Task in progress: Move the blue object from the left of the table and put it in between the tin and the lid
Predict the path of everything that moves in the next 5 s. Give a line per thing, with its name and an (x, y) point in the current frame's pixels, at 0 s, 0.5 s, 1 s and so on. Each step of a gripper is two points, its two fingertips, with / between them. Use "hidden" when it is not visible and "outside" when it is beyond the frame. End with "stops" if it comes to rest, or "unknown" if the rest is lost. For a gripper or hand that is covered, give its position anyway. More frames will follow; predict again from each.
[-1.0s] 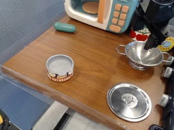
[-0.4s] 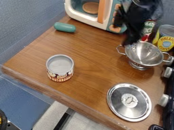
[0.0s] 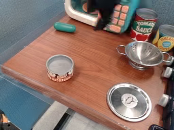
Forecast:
teal toy cucumber: (65, 27) (65, 27) (65, 27) (65, 27) (65, 27) (64, 26) (70, 26) (72, 32) (70, 34) stops
black robot gripper: (97, 30)/(90, 12) (66, 18)/(62, 1) (52, 21)/(49, 5) (54, 27)/(51, 13) (61, 33)/(59, 22) (62, 32)/(60, 26) (68, 27)/(66, 23) (72, 23)/(70, 22) (70, 32)/(66, 27) (72, 32)/(64, 21) (76, 36)/(68, 24)

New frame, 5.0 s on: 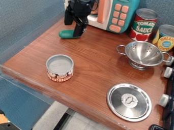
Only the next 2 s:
teal toy cucumber: (70, 34) (71, 35) (73, 37) (76, 27) (83, 55)
black robot gripper: (76, 36)/(68, 24) (77, 41)/(69, 31) (77, 41)/(71, 34) (83, 32)/(76, 24) (90, 59)/(83, 50)

